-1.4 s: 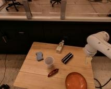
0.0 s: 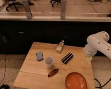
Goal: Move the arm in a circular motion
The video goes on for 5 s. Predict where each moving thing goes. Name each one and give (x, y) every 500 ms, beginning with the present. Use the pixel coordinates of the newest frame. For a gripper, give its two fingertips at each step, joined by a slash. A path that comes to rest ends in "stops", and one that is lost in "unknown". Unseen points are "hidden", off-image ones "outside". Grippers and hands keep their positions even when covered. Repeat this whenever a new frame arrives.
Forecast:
robot's right gripper: (86, 64)/(82, 52) (86, 64)/(82, 52) (86, 64)/(82, 52) (86, 64)/(82, 52) (83, 61)/(79, 49) (80, 59)/(76, 48) (77, 58)/(73, 47) (75, 60)/(71, 49) (74, 59)/(69, 49) stops

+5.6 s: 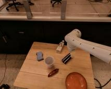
robot's right gripper: (72, 58)/(68, 49) (72, 58)/(67, 48) (72, 58)/(67, 48) (72, 57)/(67, 48) (72, 57)/(66, 48) (72, 57)/(66, 48) (72, 56)/(66, 47) (72, 56)/(66, 47) (73, 56)/(66, 48) stops

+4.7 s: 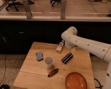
robot's right gripper: (73, 56)/(65, 48) (73, 56)/(65, 48) (74, 56)/(65, 48) (74, 56)/(65, 49) (74, 56)/(65, 49) (74, 55)/(65, 49) (75, 55)/(65, 49) (75, 55)/(65, 49) (75, 55)/(64, 50) (74, 55)/(64, 50) (74, 55)/(63, 50)

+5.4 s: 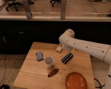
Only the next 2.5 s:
robot's right gripper: (73, 55)/(63, 50) (72, 55)/(61, 51) (71, 56)/(59, 52) (69, 56)/(58, 53) (68, 57)/(56, 54) (67, 58)/(55, 56)

